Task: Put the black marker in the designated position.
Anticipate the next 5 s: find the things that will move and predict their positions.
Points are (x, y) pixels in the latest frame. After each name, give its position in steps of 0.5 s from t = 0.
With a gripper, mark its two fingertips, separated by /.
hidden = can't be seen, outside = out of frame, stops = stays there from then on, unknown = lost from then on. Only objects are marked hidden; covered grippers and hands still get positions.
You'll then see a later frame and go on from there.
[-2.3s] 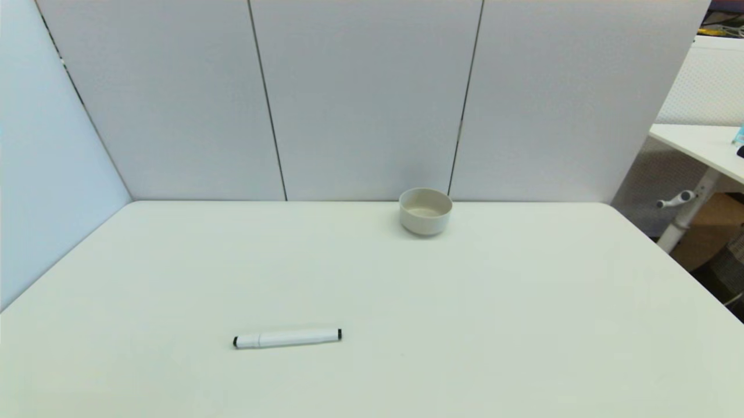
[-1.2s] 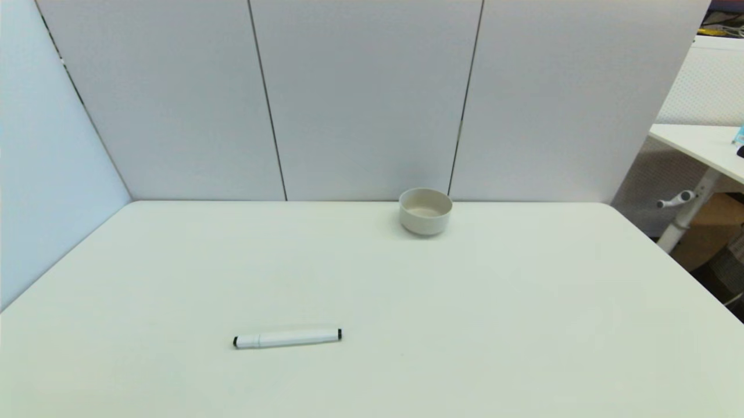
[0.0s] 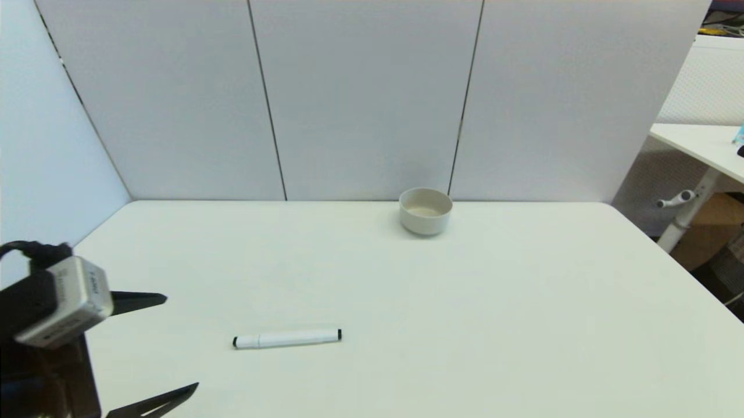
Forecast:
white marker with black ends: (287, 339) (287, 339) (287, 339) (287, 339) (287, 339) (287, 339) (287, 341) (287, 344) (298, 287) (314, 237) (330, 212)
robot's left gripper: (152, 299)/(190, 376) (249, 309)/(255, 390) (286, 304)/(293, 372) (297, 310)/(304, 372) (298, 314)/(305, 375) (298, 314)/(305, 375) (300, 322)/(304, 358) (300, 340)/(301, 345) (310, 291)/(311, 297) (333, 195)/(335, 199) (347, 198)/(348, 201)

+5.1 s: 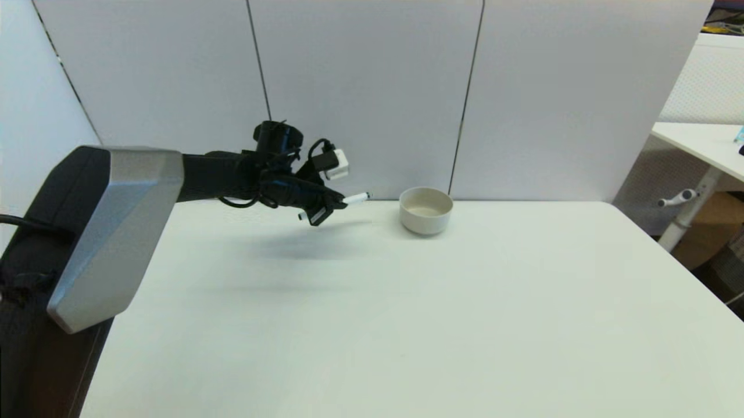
robot's left gripper: (341, 200)/(342, 204) (335, 208)/(336, 211) (336, 211)/(336, 215) (336, 214)/(336, 217) (334, 204)/(338, 222) (326, 182)/(334, 214) (257, 188)/(266, 244) (75, 317)/outside outside outside outside

